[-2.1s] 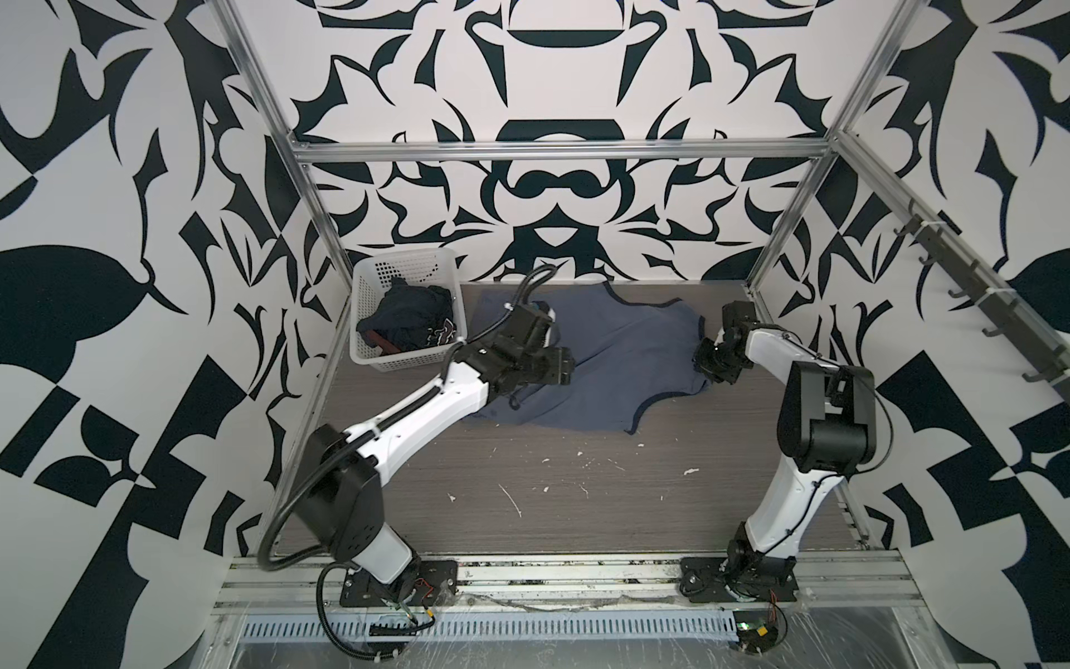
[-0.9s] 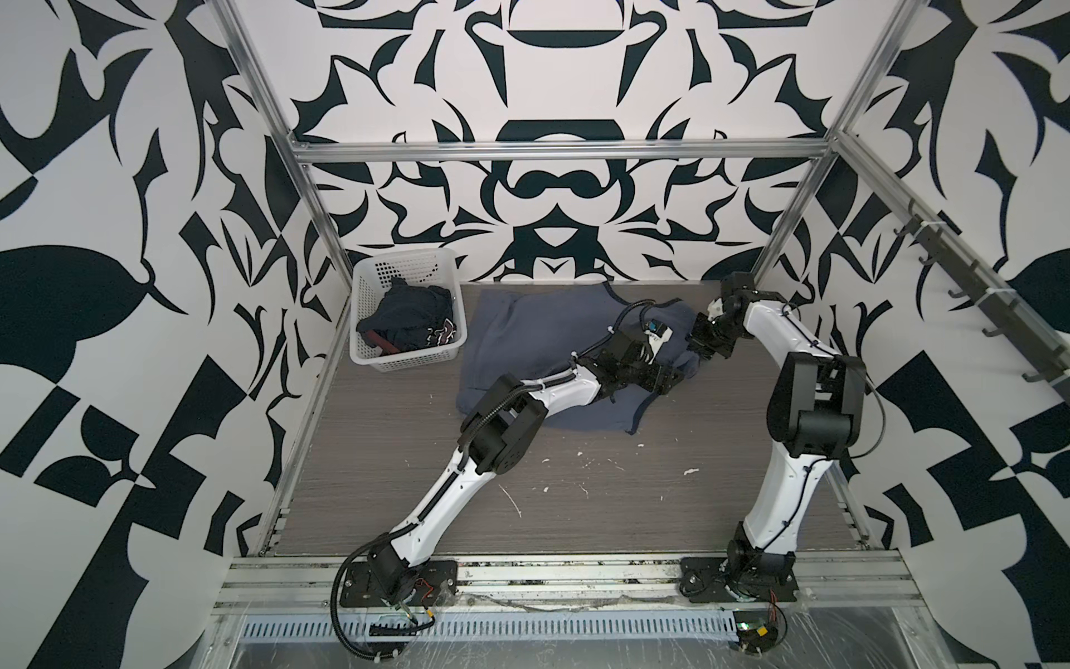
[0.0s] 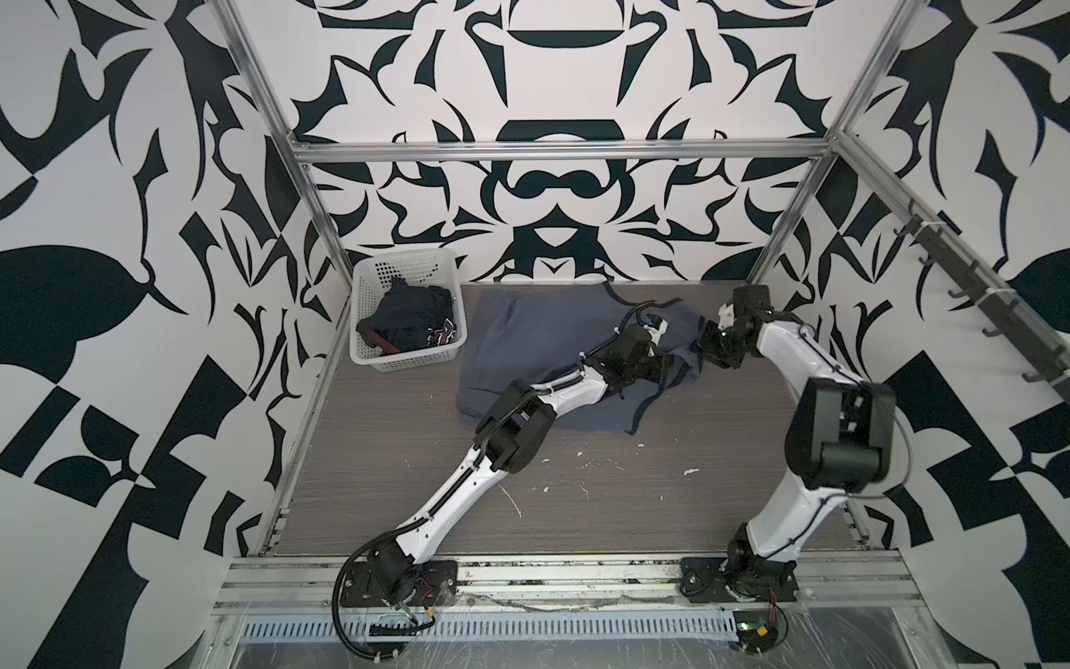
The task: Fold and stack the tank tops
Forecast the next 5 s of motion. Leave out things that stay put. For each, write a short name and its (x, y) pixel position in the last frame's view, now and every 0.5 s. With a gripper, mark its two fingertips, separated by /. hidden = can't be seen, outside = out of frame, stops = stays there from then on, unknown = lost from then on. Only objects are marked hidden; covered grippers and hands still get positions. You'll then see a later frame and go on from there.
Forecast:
left gripper: (672, 360)/(669, 366) (619, 353)/(617, 358) (597, 370)/(594, 375) (590, 376)/(587, 381) (594, 376)/(590, 381) (590, 378)/(587, 383) (588, 373)/(585, 378) (590, 366)/(587, 371) (588, 364)/(584, 369) (585, 359)/(581, 368) (581, 358)/(574, 372)
right gripper: (694, 351)/(697, 341) (657, 393)/(659, 385) (626, 386)/(630, 378) (608, 380)/(614, 372) (599, 375)/(605, 366) (588, 381)/(595, 371) (595, 373)/(602, 365) (594, 373)/(599, 366) (588, 369)/(594, 362) (591, 365)/(596, 359) (602, 371)/(606, 366)

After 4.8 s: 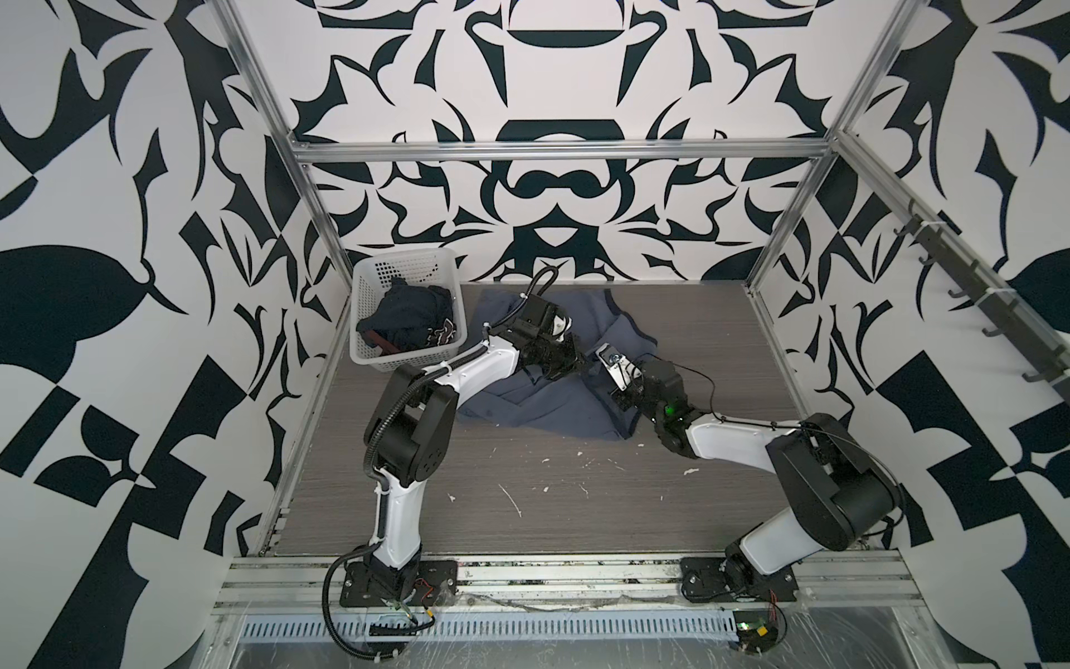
left gripper: (583, 356)/(577, 370) (578, 360)/(570, 376) (575, 364)/(568, 381) (576, 363)/(569, 380) (582, 358)/(575, 373) (590, 358)/(581, 372) (590, 367)/(580, 381) (603, 359)/(593, 374) stops
right gripper: (594, 366)/(599, 361) (614, 378)/(618, 373) (615, 385)/(618, 380) (610, 385)/(614, 380) (610, 380)/(613, 375) (614, 382)/(618, 375) (629, 395)/(634, 386) (608, 389)/(615, 379) (605, 381)/(611, 374) stops

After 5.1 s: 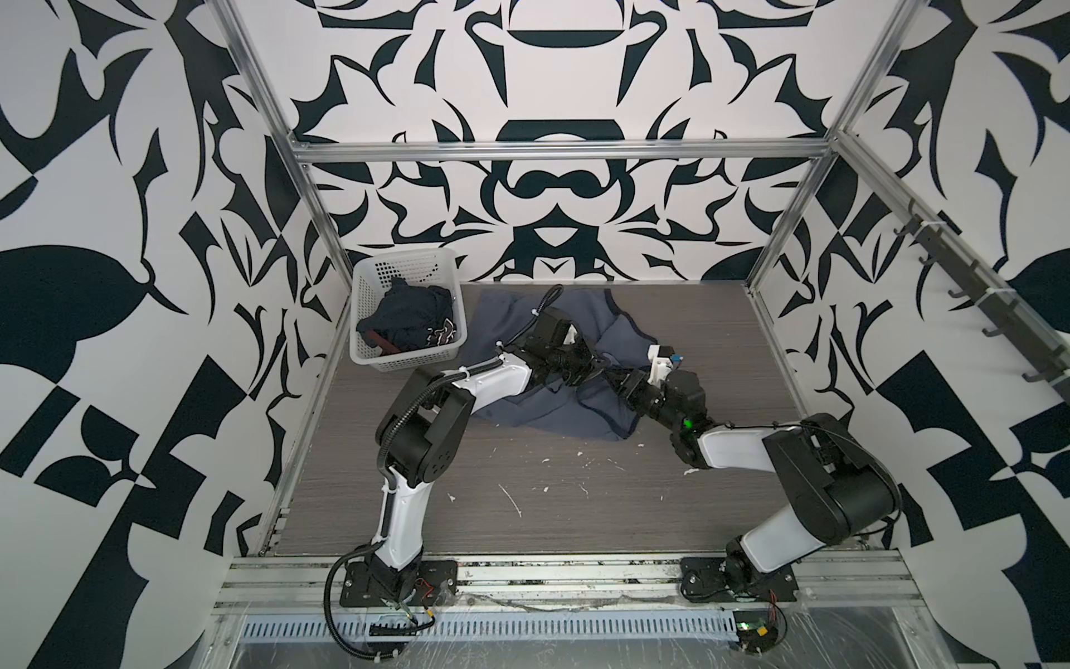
blue-gray tank top: (557, 363) (557, 363) (557, 363) (561, 364) (573, 368) (578, 370) stops
left gripper: (605, 358)/(599, 370) (606, 357)/(599, 371) (607, 356)/(599, 371) (590, 366)/(579, 381) (504, 396)/(497, 406) (475, 414)/(469, 424) (478, 410)/(471, 421) (474, 408)/(469, 418) (473, 408)/(470, 415) (471, 403)/(470, 408) (461, 355)/(460, 360)
right gripper: (604, 373)/(609, 366) (607, 371)/(612, 365) (610, 371)/(615, 365) (649, 383)/(655, 373) (711, 398)/(714, 391) (733, 409)/(735, 401) (731, 404)/(735, 392) (664, 428)/(670, 410) (637, 445)/(645, 430) (645, 438)/(647, 432) (702, 366)/(704, 360)

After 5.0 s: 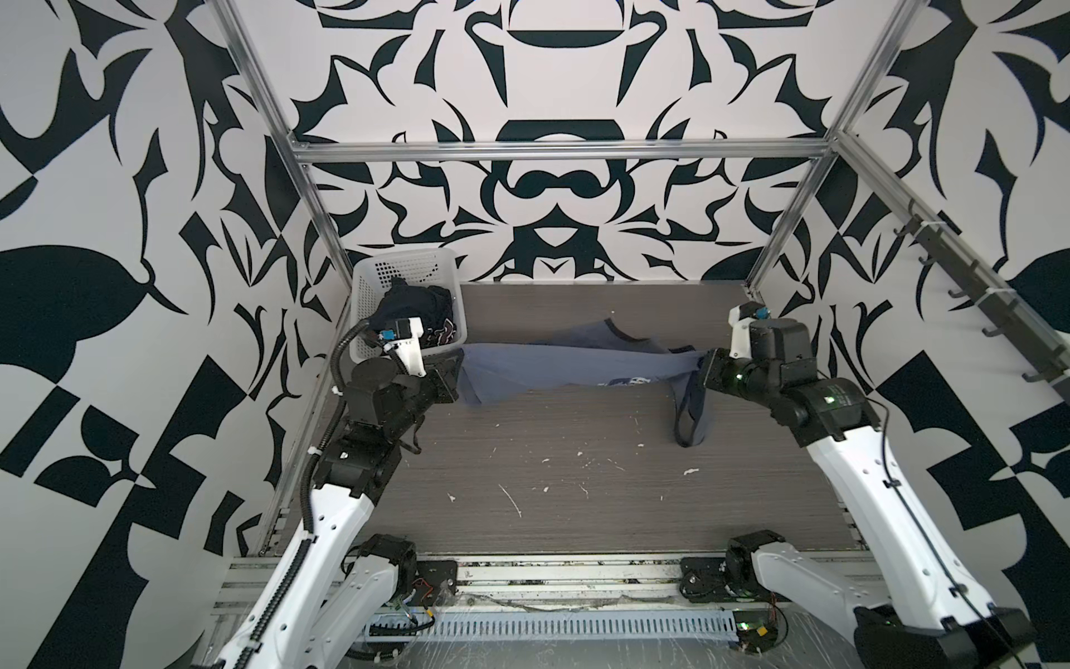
blue-gray tank top: (583, 366) (593, 359) (581, 333) (569, 339) (574, 358) (571, 303) (580, 304) (588, 306) (584, 329) (576, 358) (573, 370)
left gripper: (461, 355)/(460, 360) (478, 302)/(478, 307) (470, 281)/(470, 286) (459, 339)/(458, 344) (464, 373)/(462, 378) (460, 253)/(460, 258) (464, 231)/(463, 236) (467, 208)/(466, 214) (463, 279)/(461, 284) (457, 372)/(454, 377) (455, 407)/(451, 412)
right gripper: (702, 366)/(704, 360) (702, 316)/(703, 309) (695, 295)/(695, 289) (674, 353)/(676, 346) (668, 386)/(670, 379) (696, 266)/(698, 260) (700, 246)/(702, 239) (705, 225)/(706, 218) (688, 284)/(693, 274) (666, 363)/(676, 350) (691, 385)/(701, 369)

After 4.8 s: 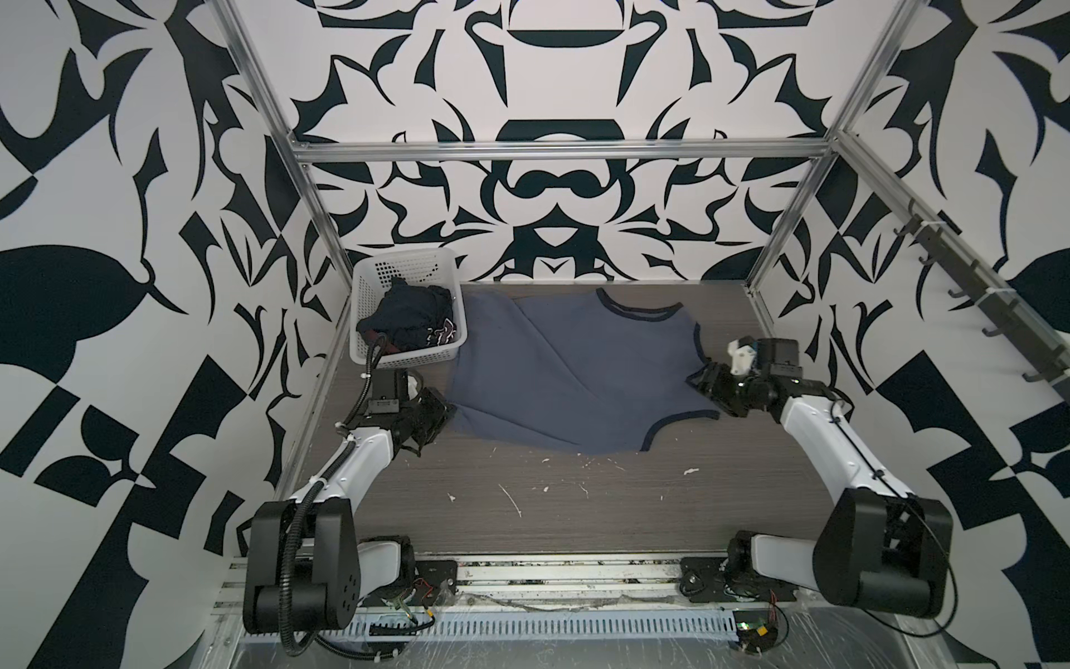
blue-gray tank top: (573, 370) (573, 370) (573, 370) (573, 370) (573, 370) (573, 370) (577, 369) (584, 369) (587, 370) (590, 372) (597, 378)
right gripper: (687, 383)/(697, 368) (697, 387)/(706, 370) (679, 379)/(684, 362) (707, 379)/(714, 365) (706, 388)/(713, 378) (692, 391)/(698, 384) (704, 388)/(708, 382) (724, 403)/(727, 397) (731, 415)/(734, 408) (738, 413)/(741, 407) (752, 413)/(757, 405)

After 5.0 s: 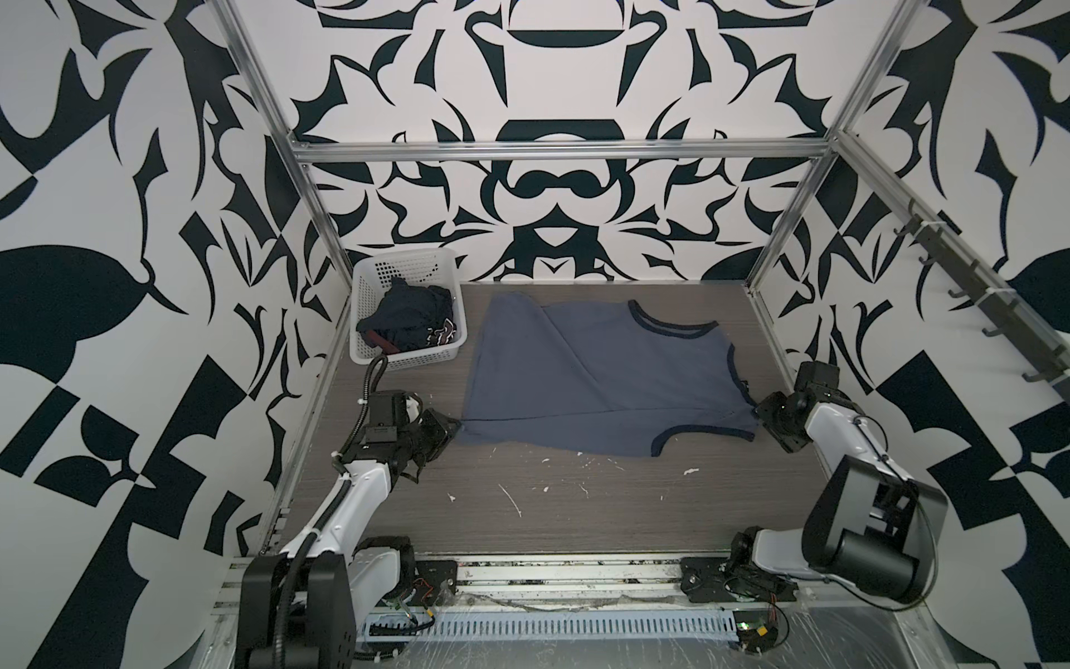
blue-gray tank top: (597, 378) (597, 378) (596, 383) (596, 393) (599, 410) stops
left gripper: (460, 421)/(456, 428) (488, 375)/(487, 391) (498, 405)/(493, 419) (505, 412)/(499, 426) (510, 385)/(505, 403) (526, 337)/(520, 350) (525, 320)/(517, 329) (514, 312)/(506, 319) (510, 314)/(502, 319) (508, 314)/(502, 318) (503, 308)/(498, 312)
right gripper: (752, 413)/(757, 405) (664, 395)/(672, 375) (629, 419)/(635, 400) (627, 425)/(632, 405) (672, 403)/(679, 381) (675, 353)/(681, 335) (668, 331)/(675, 313) (642, 316)/(650, 299) (627, 315)/(634, 300) stops

